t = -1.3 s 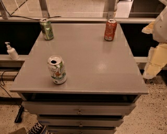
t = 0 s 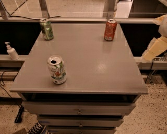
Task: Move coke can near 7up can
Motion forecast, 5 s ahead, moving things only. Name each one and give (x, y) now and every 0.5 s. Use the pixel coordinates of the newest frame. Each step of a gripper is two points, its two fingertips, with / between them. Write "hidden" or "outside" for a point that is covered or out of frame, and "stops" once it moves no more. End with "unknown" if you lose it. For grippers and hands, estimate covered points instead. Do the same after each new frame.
red coke can: (110, 30) (110, 30) (110, 30) (110, 30) (110, 30) (110, 30) (110, 30) (110, 29) (108, 27) (104, 30) (98, 38)
robot gripper: (143, 61)/(153, 21) (139, 52)/(155, 19) (132, 46)/(149, 20) (121, 43)/(138, 22) (111, 42)/(127, 22) (107, 40)/(122, 22) (105, 36)/(117, 23) (105, 32)/(112, 24) (103, 30)/(109, 23) (100, 33)/(105, 25) (94, 43)/(99, 31)

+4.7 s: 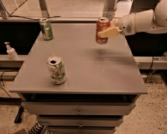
red coke can: (103, 31) (95, 41) (86, 50) (79, 54) (74, 59) (72, 64) (71, 68) (71, 68) stops
robot gripper: (99, 35)/(104, 25) (92, 46)/(96, 34) (83, 57)/(87, 41) (76, 62)/(80, 44) (72, 67)/(74, 48) (71, 72)/(73, 53) (71, 76)/(72, 57) (70, 76)/(71, 57) (69, 75)/(71, 57) (77, 82)/(74, 51) (90, 79)/(86, 43)

